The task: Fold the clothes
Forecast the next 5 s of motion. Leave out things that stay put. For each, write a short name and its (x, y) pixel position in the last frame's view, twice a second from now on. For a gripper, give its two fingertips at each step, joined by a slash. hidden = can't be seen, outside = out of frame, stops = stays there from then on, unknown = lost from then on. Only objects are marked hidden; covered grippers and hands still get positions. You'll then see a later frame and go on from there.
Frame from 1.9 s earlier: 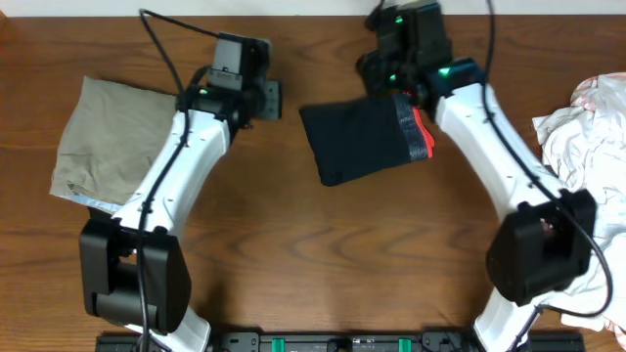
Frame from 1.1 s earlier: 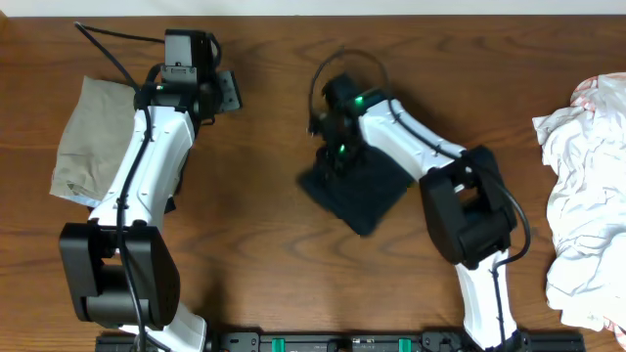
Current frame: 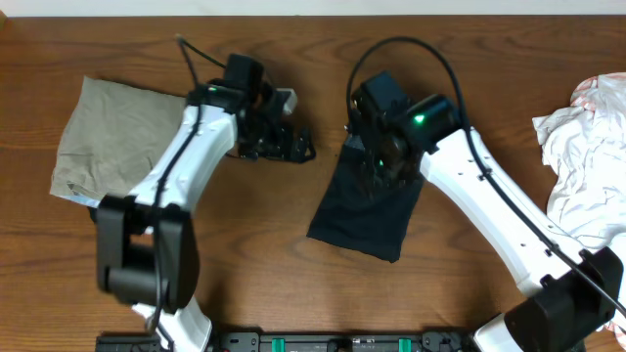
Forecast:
black shorts with red and grey waistband: (370, 198) (370, 198) (370, 198) (370, 198) (372, 199) (373, 201) (376, 203) (372, 203) (339, 189) (324, 191) (326, 195)
robot's left gripper: (273, 153)/(311, 158) (285, 184)/(322, 188) (306, 195)/(340, 202) (320, 203)/(354, 212) (323, 206)/(357, 216) (337, 217)/(368, 221) (352, 224)/(367, 226) (358, 224)/(359, 224) (292, 194)/(292, 194) (294, 215)/(297, 215) (258, 204)/(296, 194)
robot's right gripper: (362, 187)/(388, 177) (386, 209)/(413, 203) (381, 221)/(407, 215) (379, 220)/(406, 214) (383, 219)/(410, 214) (381, 222)/(408, 218) (382, 223)/(408, 218) (381, 223)/(408, 218) (407, 182)/(440, 180) (411, 182)/(445, 179) (410, 182)/(446, 178)

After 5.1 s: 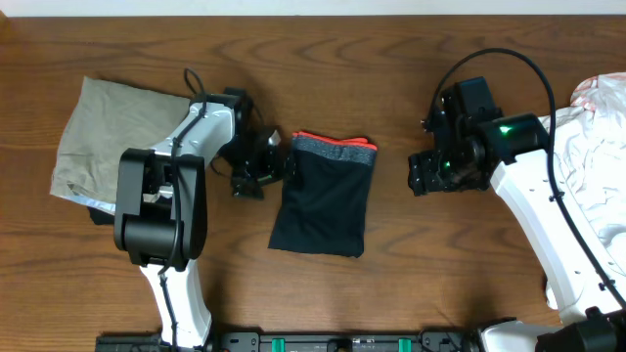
black shorts with red and grey waistband: (326, 195) (330, 198) (325, 199) (288, 178) (234, 144) (192, 111) (225, 110) (284, 103) (312, 96) (324, 67) (327, 46)
robot's left gripper: (265, 196)/(301, 187) (288, 197)/(321, 190) (309, 208)/(310, 208) (259, 157)/(260, 157) (199, 134)/(200, 134) (174, 96)/(175, 97) (211, 96)/(212, 96) (278, 87)/(279, 87) (311, 87)/(312, 87) (319, 34)/(320, 34) (317, 11)/(317, 10)
robot's right gripper: (410, 181)/(446, 178) (410, 182)/(446, 179) (410, 183)/(446, 179) (410, 183)/(446, 179) (410, 183)/(446, 179) (410, 183)/(447, 179) (408, 177)/(445, 173) (406, 176)/(442, 172) (370, 146)/(403, 139) (357, 118)/(386, 110) (365, 85)/(392, 77)

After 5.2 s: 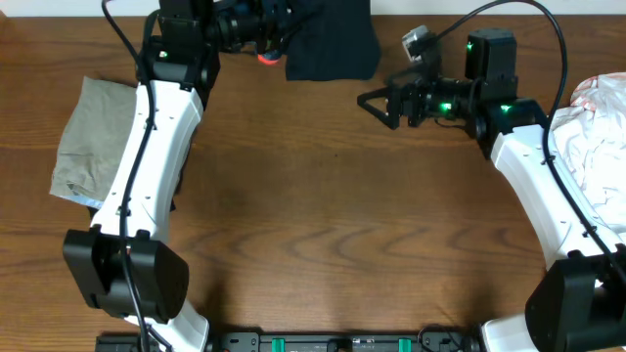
black shorts with red and grey waistband: (328, 39) (331, 33) (333, 35) (333, 40) (334, 64) (323, 81) (294, 80) (250, 74) (196, 75) (181, 85) (180, 94)
robot's left gripper: outside outside outside outside (321, 32)/(321, 31) (301, 58)/(302, 57) (272, 49)/(273, 49) (233, 51)/(234, 51) (182, 56)/(183, 57) (158, 69)/(159, 69) (147, 90)/(148, 90)
robot's right gripper: (360, 99)/(382, 81) (358, 97)/(378, 72) (358, 84)/(378, 58) (369, 66)/(372, 62) (381, 59)/(382, 59) (376, 86)/(377, 83) (376, 110)/(378, 107) (378, 119)/(380, 116) stops

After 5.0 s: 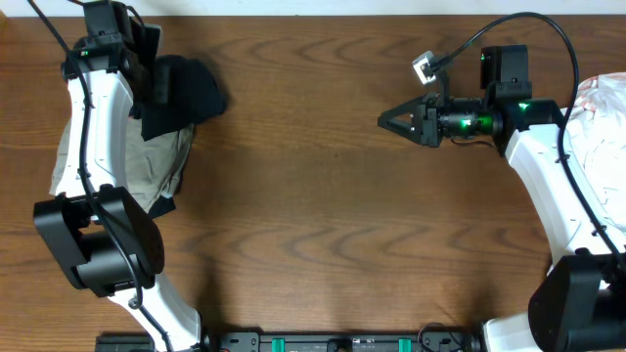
black shorts with red and grey waistband: (176, 95) (232, 84) (288, 78) (354, 97) (375, 68) (372, 55) (367, 45) (340, 18) (349, 21) (358, 26) (349, 29)
robot's left gripper: (148, 90)/(149, 90) (163, 90)/(164, 90) (296, 72)/(297, 72) (359, 83)/(360, 83) (365, 37)/(365, 36) (376, 20)/(376, 19) (362, 5)/(362, 4) outside outside outside outside
robot's right gripper: (379, 120)/(382, 118) (380, 120)/(383, 118) (409, 126)/(412, 126) (434, 150)/(440, 151) (408, 139)/(413, 138) (387, 136)/(408, 120) (427, 106)/(465, 86) (385, 126)/(420, 86) (391, 103)/(420, 64) (390, 88)/(422, 54) (422, 89)/(485, 78)

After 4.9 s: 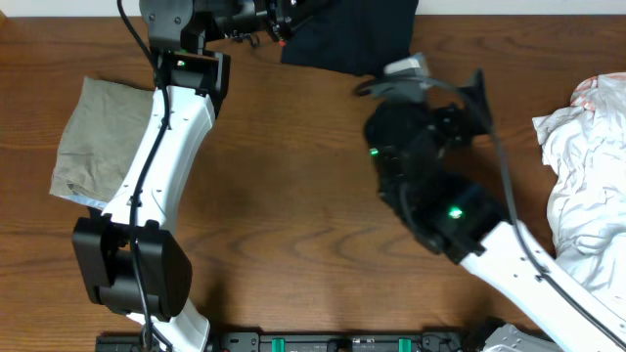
black shorts with red and grey waistband: (349, 28) (350, 34) (350, 34) (351, 34) (355, 36) (362, 40) (362, 42) (363, 44) (366, 47) (369, 54) (371, 61)
robot's left gripper: outside outside outside outside outside outside outside outside outside (359, 5)/(359, 5) (358, 29)/(358, 29)
robot's right gripper: (417, 87)/(479, 75) (444, 91)/(498, 103) (424, 79)/(443, 86) (403, 102)/(410, 95) (392, 94)/(396, 81) (397, 90)/(395, 75) (399, 87)/(393, 78) (391, 85)/(386, 83) (395, 82)/(394, 81) (398, 84)/(398, 84) (403, 65)/(403, 65)

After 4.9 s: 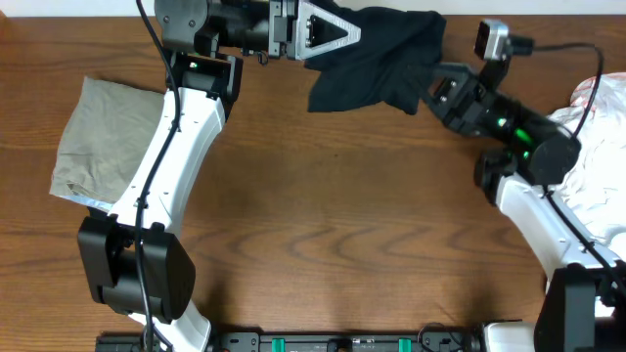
black shorts with red and grey waistband: (372, 60) (368, 65) (360, 69) (358, 93) (347, 95) (340, 90) (331, 72) (356, 90) (368, 91) (379, 92) (379, 93)
robot's left gripper: (359, 26)/(359, 26) (354, 35)/(354, 35) (342, 29)/(342, 29) (340, 70)/(340, 70) (328, 65)/(328, 65) (322, 57)/(323, 57) (336, 55)/(337, 55) (350, 66)/(350, 66) (365, 70)/(366, 70) (372, 64)/(373, 64) (380, 67)/(381, 67)
robot's right gripper: (405, 70)/(405, 70) (403, 69)/(403, 69) (401, 82)/(401, 82) (393, 105)/(392, 105) (389, 111)/(384, 115) (392, 114)/(385, 123) (406, 113)/(399, 117) (384, 140)/(379, 142) (371, 157)/(381, 165) (381, 128)/(396, 143) (386, 106)/(394, 126)

